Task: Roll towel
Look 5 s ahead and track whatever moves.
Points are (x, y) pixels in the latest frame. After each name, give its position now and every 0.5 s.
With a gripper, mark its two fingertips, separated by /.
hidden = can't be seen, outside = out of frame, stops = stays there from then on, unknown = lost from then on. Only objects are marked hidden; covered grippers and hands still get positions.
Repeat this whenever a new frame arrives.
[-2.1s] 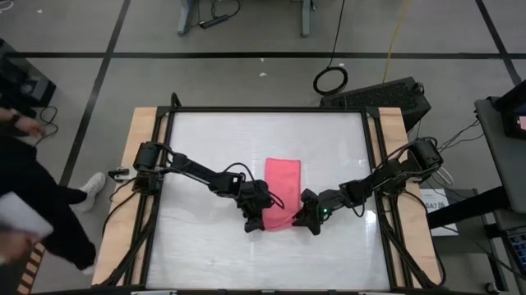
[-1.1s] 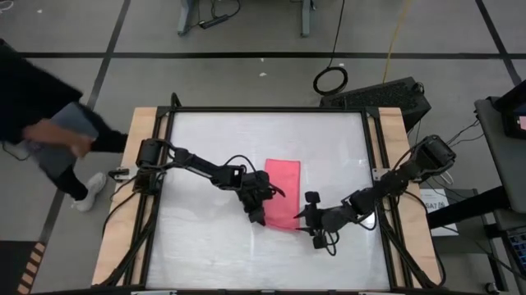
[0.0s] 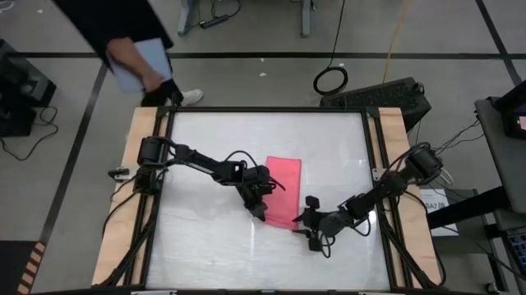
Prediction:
robot's left gripper: (261, 221)/(261, 221) (261, 220)/(261, 220) (260, 218)/(260, 218) (260, 218)/(260, 218) (260, 218)/(260, 218) (260, 218)/(260, 218) (260, 218)/(260, 218) (260, 215)/(262, 218) (263, 209)/(264, 215) (262, 219)/(261, 226) (265, 218)/(262, 226)

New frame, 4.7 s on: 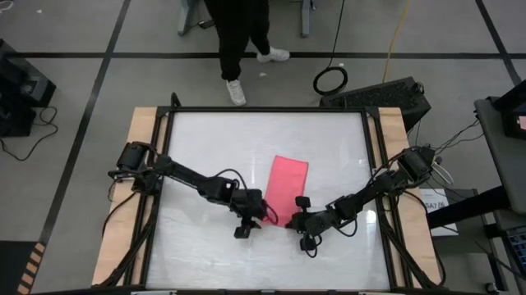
robot's left gripper: (263, 221)/(261, 228) (267, 218)/(264, 226) (266, 208)/(264, 217) (267, 229)/(263, 237) (270, 218)/(265, 226) (269, 216)/(265, 224) (271, 225)/(267, 232) (270, 224)/(265, 231) (271, 217)/(267, 224) (266, 214)/(262, 221) (264, 219)/(264, 219)

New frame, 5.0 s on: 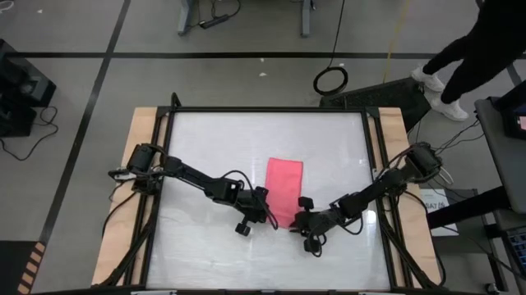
robot's left gripper: (264, 219)/(264, 219) (265, 217)/(265, 217) (264, 218)/(264, 218) (261, 219)/(261, 220) (261, 215)/(261, 216) (259, 214)/(260, 214) (260, 212)/(260, 212) stops
robot's right gripper: (289, 231)/(288, 227) (297, 233)/(295, 222) (293, 224)/(293, 215) (293, 221)/(293, 220) (292, 226)/(292, 225) (292, 223)/(292, 223) (293, 223)/(294, 221) (303, 220)/(304, 215) (300, 228)/(297, 221) (290, 225)/(287, 215) (289, 224)/(288, 216)

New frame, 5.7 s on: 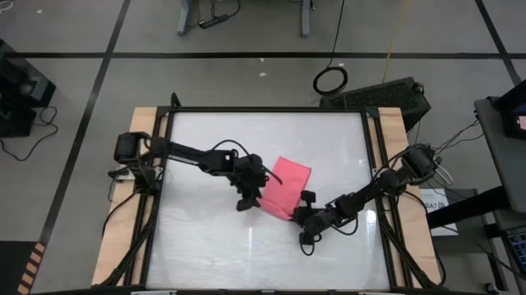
pink towel: (284, 188) (288, 190) (293, 191) (293, 191) (292, 191) (289, 194) (280, 199) (281, 197) (283, 195) (285, 195) (287, 198)
robot's left gripper: (262, 199)/(260, 208) (266, 196)/(261, 206) (268, 197)/(260, 207) (269, 200)/(261, 210) (269, 201)/(262, 208) (264, 211)/(264, 211) (259, 221)/(259, 221) (263, 216)/(263, 216) (262, 214)/(262, 215) (264, 206)/(262, 214) (271, 203)/(262, 214)
robot's right gripper: (292, 217)/(292, 216) (291, 221)/(291, 221) (291, 222)/(292, 221) (291, 221)/(291, 221) (291, 222)/(291, 221) (291, 224)/(292, 223) (294, 226)/(294, 214) (291, 231)/(289, 219) (291, 223)/(291, 218) (292, 222)/(292, 222) (293, 227)/(293, 227)

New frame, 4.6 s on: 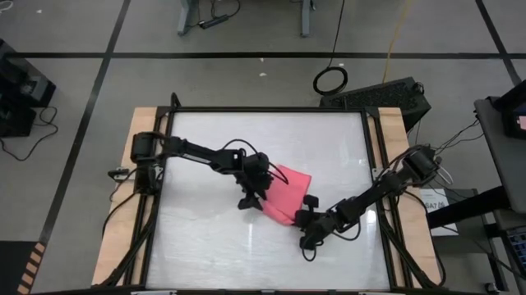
pink towel: (285, 195) (288, 199) (287, 199) (287, 199) (285, 200) (282, 202) stops
robot's left gripper: (266, 202)/(262, 211) (272, 207)/(263, 218) (266, 208)/(257, 218) (265, 211)/(262, 215) (263, 217)/(263, 217) (262, 218)/(262, 218) (261, 220)/(261, 220) (262, 224)/(262, 224) (263, 220)/(263, 220) (262, 219)/(262, 220) (259, 217)/(257, 219)
robot's right gripper: (293, 224)/(293, 223) (293, 227)/(293, 227) (293, 227)/(293, 227) (292, 227)/(292, 226) (293, 227)/(293, 225) (300, 231)/(300, 223) (305, 235)/(305, 226) (306, 237)/(306, 227) (297, 232)/(296, 223) (292, 223)/(292, 216) (292, 229)/(292, 228)

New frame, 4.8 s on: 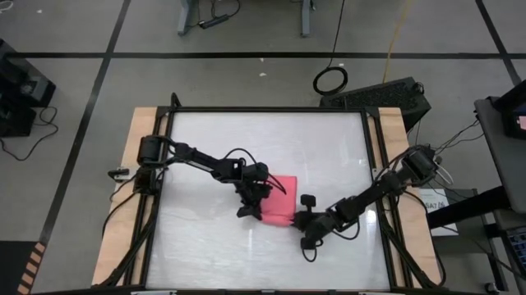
robot's left gripper: (261, 219)/(261, 220) (261, 212)/(256, 222) (263, 217)/(256, 229) (263, 217)/(258, 227) (268, 221)/(262, 231) (266, 220)/(260, 229) (265, 215)/(262, 223) stops
robot's right gripper: (291, 224)/(291, 223) (293, 231)/(293, 231) (293, 230)/(293, 229) (294, 226)/(295, 226) (293, 224)/(293, 224) (292, 223)/(292, 223) (289, 222)/(289, 222) (296, 222)/(296, 213) stops

